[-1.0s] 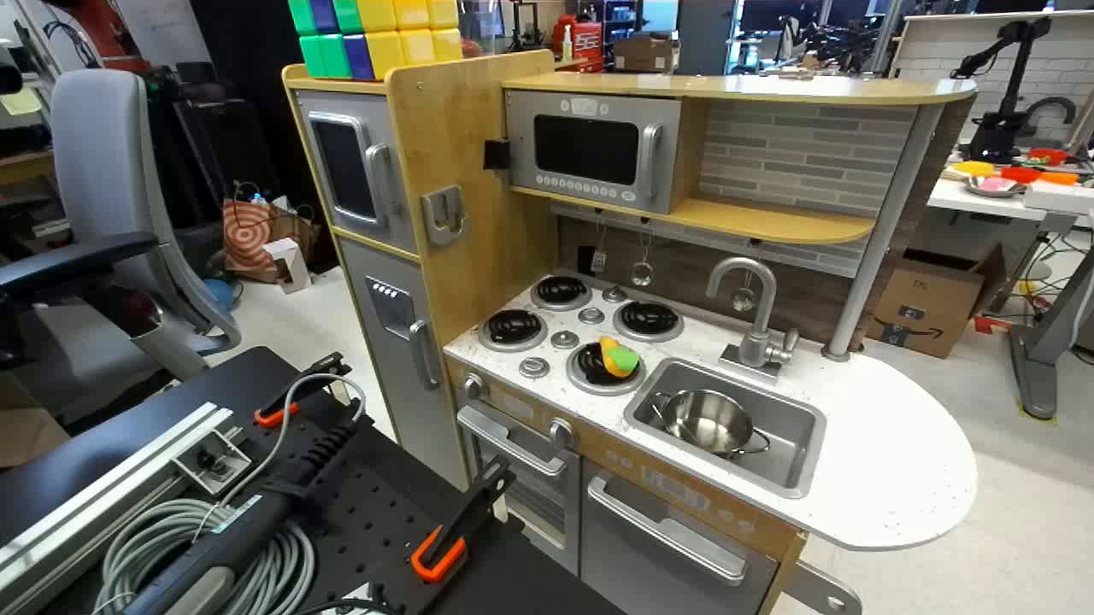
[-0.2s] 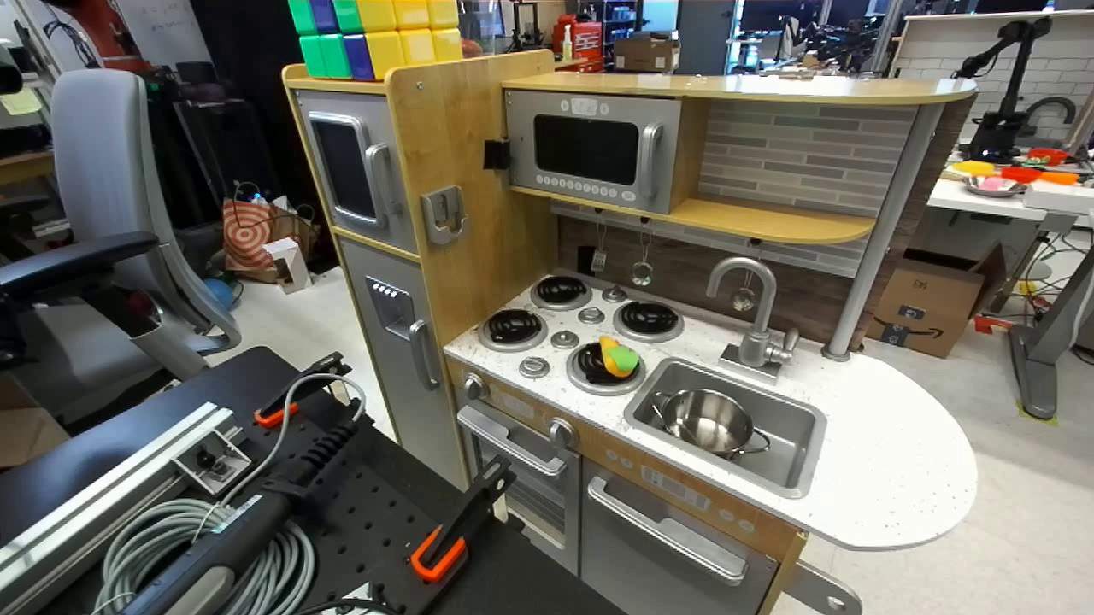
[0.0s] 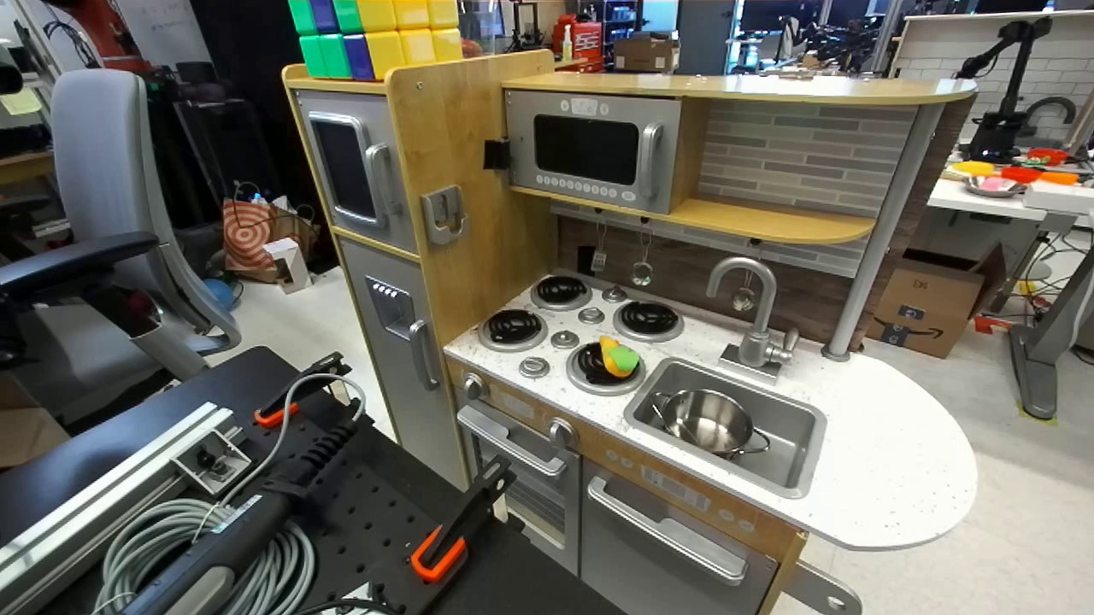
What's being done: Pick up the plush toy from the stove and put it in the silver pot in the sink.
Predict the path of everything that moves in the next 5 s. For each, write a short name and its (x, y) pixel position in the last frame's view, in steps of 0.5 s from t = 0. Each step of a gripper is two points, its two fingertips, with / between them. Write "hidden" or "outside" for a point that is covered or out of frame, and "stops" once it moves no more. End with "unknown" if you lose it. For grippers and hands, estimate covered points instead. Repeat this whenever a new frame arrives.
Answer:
gripper: outside (481, 142)/(450, 134) (523, 192)/(495, 181) (568, 210)/(511, 209) (578, 236)/(506, 237) (595, 222)/(529, 227) (622, 258)/(564, 262) (640, 265)/(584, 268) (653, 279)/(594, 295) (659, 291)/(602, 310) (649, 319)/(593, 332)

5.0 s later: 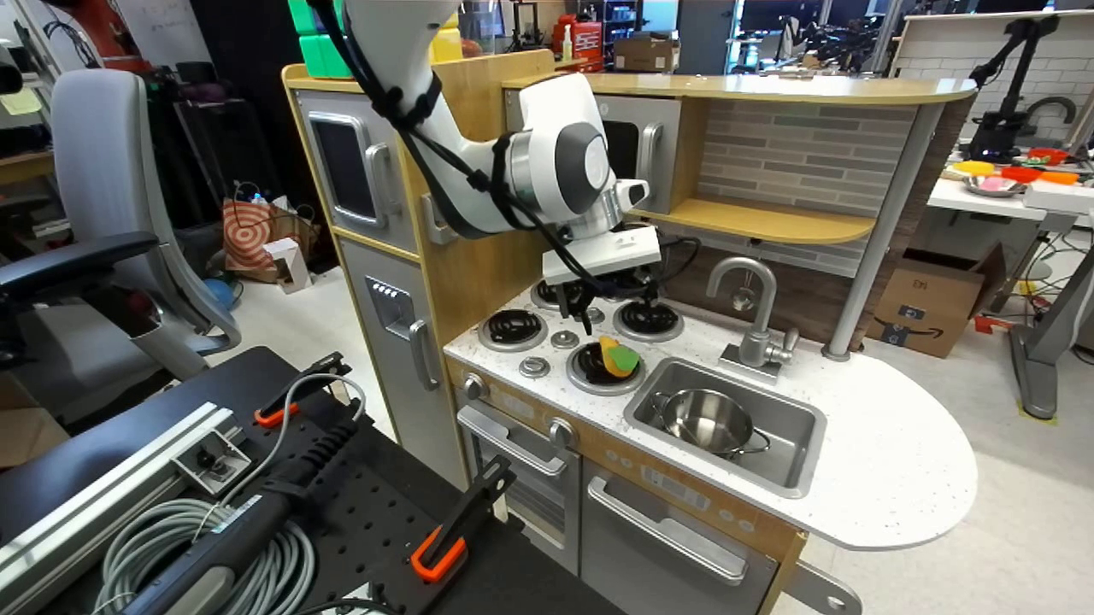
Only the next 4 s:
yellow and green plush toy: (619, 357) (619, 357) (619, 356) (633, 361) (671, 376) (709, 392) (692, 393) (692, 404) (692, 415)
gripper: (649, 319)/(593, 332) (649, 340)/(596, 352) (647, 357)/(601, 367) (639, 362)/(623, 366) (729, 377)/(718, 378) (724, 401)/(713, 400) (700, 398)/(689, 397) (718, 384)/(674, 381) (725, 366)/(662, 362)

